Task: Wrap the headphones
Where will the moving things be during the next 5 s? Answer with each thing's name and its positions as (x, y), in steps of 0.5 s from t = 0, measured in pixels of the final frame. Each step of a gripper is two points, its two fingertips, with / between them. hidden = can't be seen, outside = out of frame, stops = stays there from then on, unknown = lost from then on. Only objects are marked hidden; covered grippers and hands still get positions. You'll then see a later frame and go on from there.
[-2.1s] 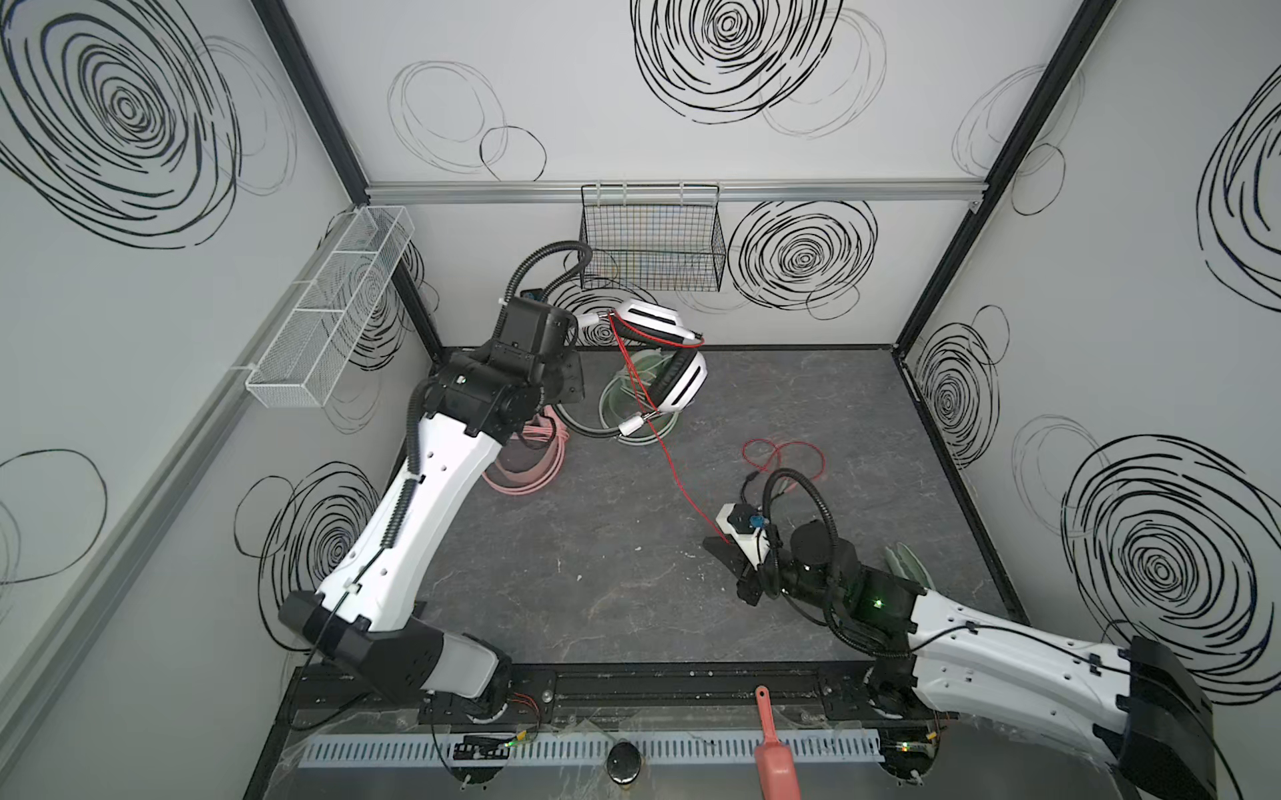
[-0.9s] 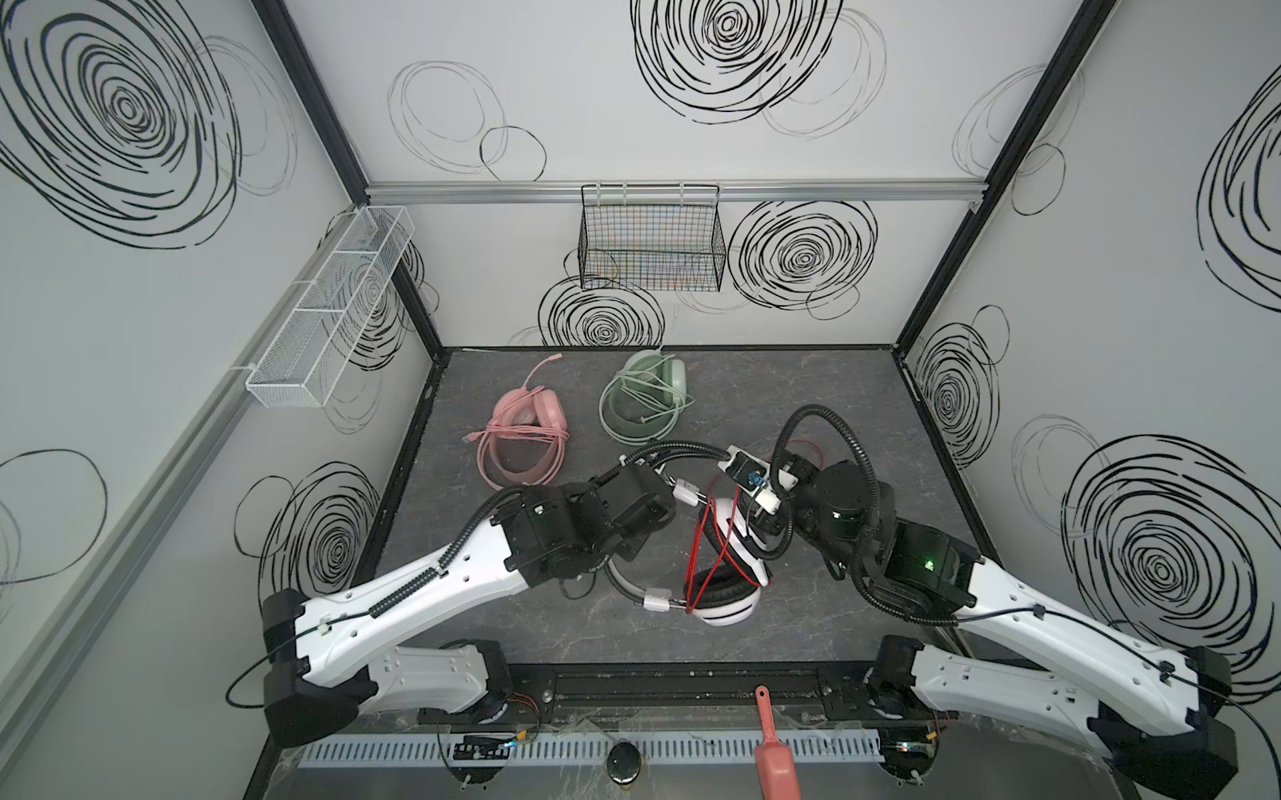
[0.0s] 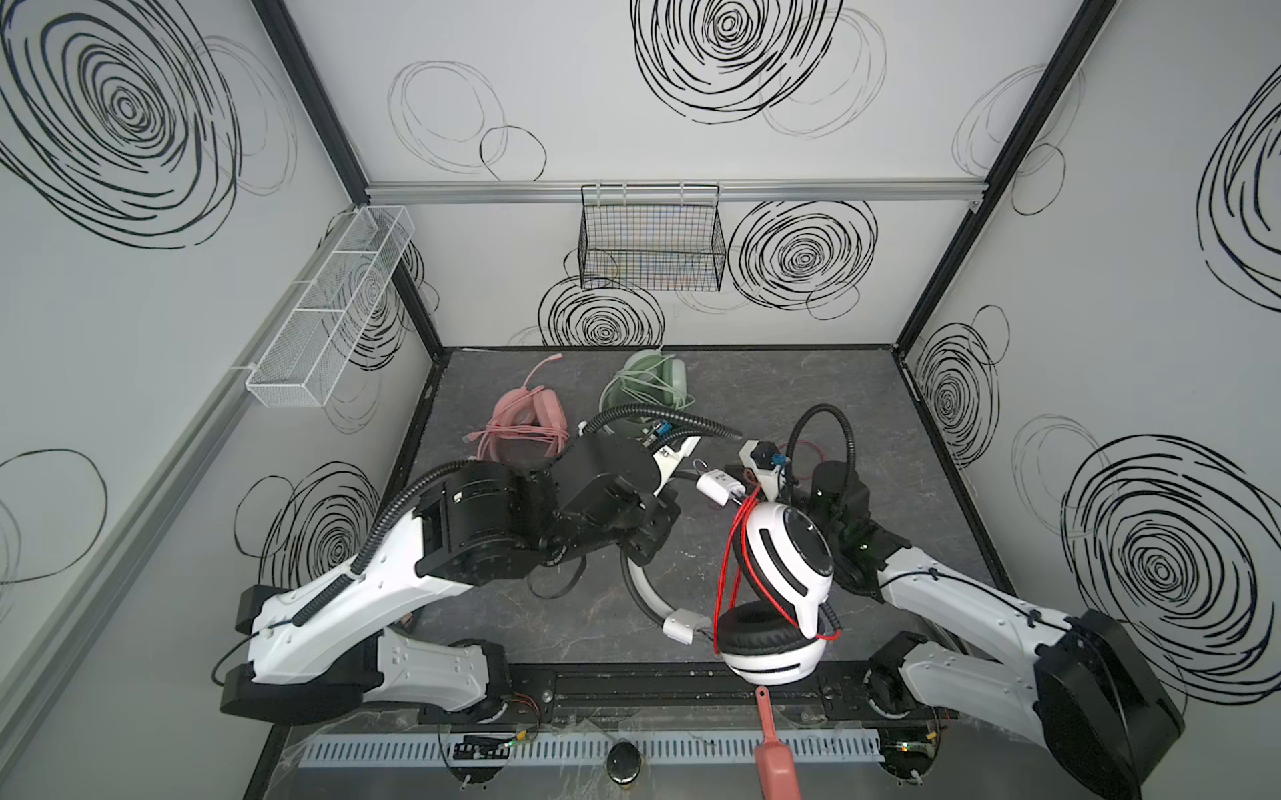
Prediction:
white and black headphones with red cable: (741, 574) (711, 449) (659, 409) (646, 437) (688, 527) (725, 586) (732, 569) (699, 438) (655, 380) (643, 410) (676, 508)
robot's left gripper: (677, 495)/(680, 497) (633, 402)/(636, 403) (555, 359)/(558, 359) (549, 411)/(552, 411) (624, 488)/(626, 490) (668, 542)/(671, 544) (687, 506)/(689, 509) (625, 395)/(628, 396) (557, 346)/(560, 346) (533, 384)/(536, 384) (606, 469)/(609, 470)
robot's right gripper: (714, 482)/(723, 469) (696, 478)/(699, 473) (685, 535)/(686, 535) (708, 523)/(708, 522) (745, 450)/(745, 450) (723, 455)/(734, 441) (698, 474)/(708, 459) (680, 494)/(680, 494) (702, 556)/(702, 556) (724, 524)/(724, 524) (746, 427)/(746, 427)

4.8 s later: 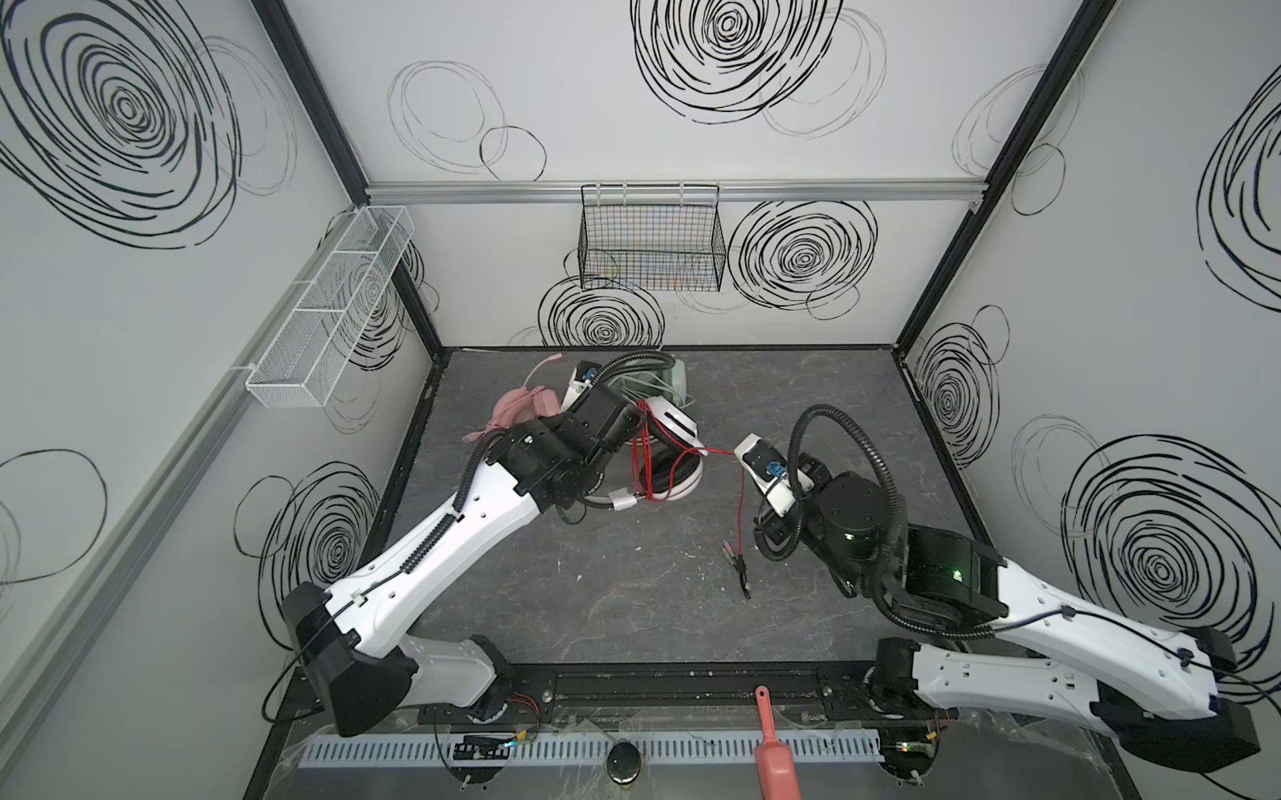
white and black headphones with red cable: (648, 452) (691, 535) (706, 562) (715, 549) (720, 496) (647, 398) (650, 460) (685, 544) (690, 574) (700, 585) (699, 517)
robot's left gripper: (563, 427)/(565, 427) (632, 496)/(634, 497) (656, 527)/(658, 529) (653, 493)/(655, 495) (658, 443)/(661, 445) (556, 384)/(559, 384) (573, 433)/(575, 434) (632, 501)/(634, 502) (638, 522)/(641, 524) (652, 529)/(654, 531) (637, 469)/(640, 471)
robot's right gripper: (743, 458)/(743, 458) (734, 422)/(734, 422) (710, 429)/(710, 429) (698, 472)/(712, 450) (685, 476)/(689, 471) (688, 545)/(691, 537) (692, 507)/(697, 499) (715, 483)/(717, 476) (725, 472)/(736, 447) (723, 482)/(737, 455) (710, 535)/(716, 512)

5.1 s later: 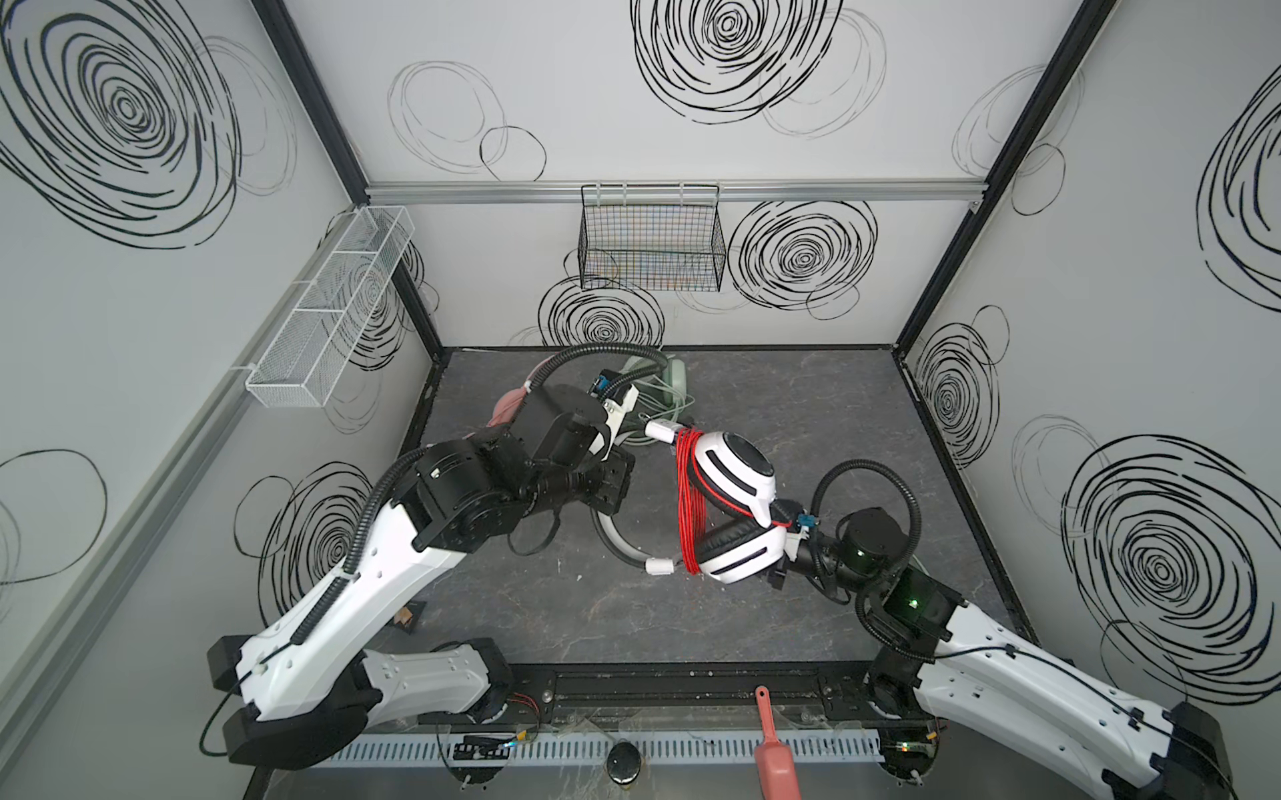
white and black headphones with red cable: (699, 500) (699, 483) (703, 487) (700, 478) (702, 464) (705, 457) (705, 456) (700, 442) (684, 435) (681, 455) (704, 475)
robot's left gripper: (633, 459)/(636, 460) (639, 449)/(641, 450) (642, 455)/(645, 456) (643, 449)/(646, 450) (641, 432)/(643, 432) (643, 432)/(646, 433) (643, 430)/(646, 430) (638, 423)/(641, 424) (614, 422)/(617, 422) (603, 448)/(606, 448) (636, 473)/(638, 473)
robot's right gripper: (713, 540)/(721, 513) (725, 523)/(745, 477) (710, 479)/(717, 460) (706, 480)/(707, 478) (722, 520)/(735, 482) (708, 491)/(725, 447) (689, 466)/(696, 446) (695, 461)/(696, 459) (700, 504)/(701, 502) (708, 516)/(709, 514) (727, 534)/(728, 533)

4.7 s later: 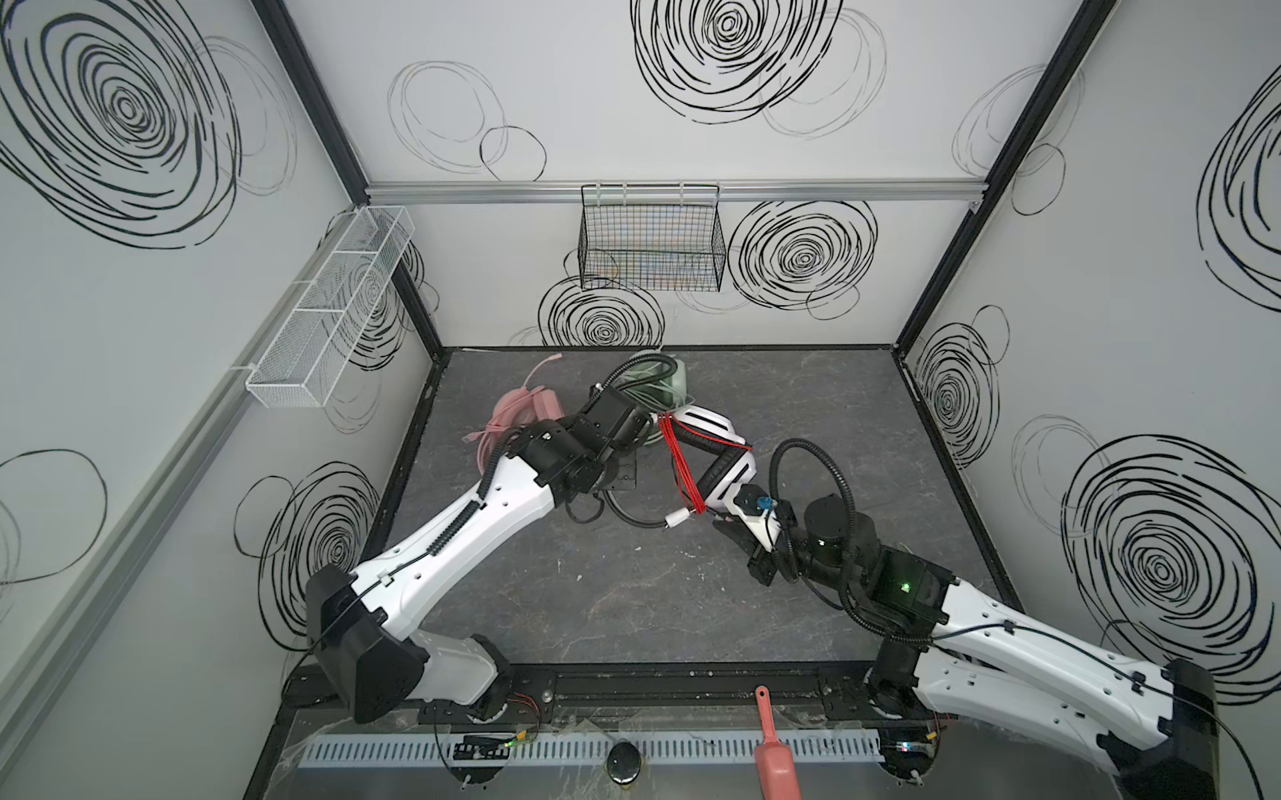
white and black headphones with red cable: (685, 464) (717, 483) (752, 488) (774, 488) stops
robot's left gripper: (613, 462)/(616, 462) (651, 481)/(653, 481) (693, 481)/(695, 481) (718, 482)/(720, 482) (719, 475)/(732, 477) (706, 466)/(744, 474) (687, 416)/(735, 416) (608, 447)/(657, 445) (563, 428)/(600, 416) (565, 404)/(595, 387) (618, 399)/(648, 397)
robot's right gripper: (713, 523)/(714, 521) (737, 542)/(738, 541) (775, 539)/(776, 539) (793, 537)/(794, 538) (797, 542)/(798, 542) (797, 537)/(801, 538) (786, 539)/(812, 543) (799, 479)/(826, 482) (719, 440)/(741, 437) (673, 410)/(689, 412) (716, 436)/(732, 437)

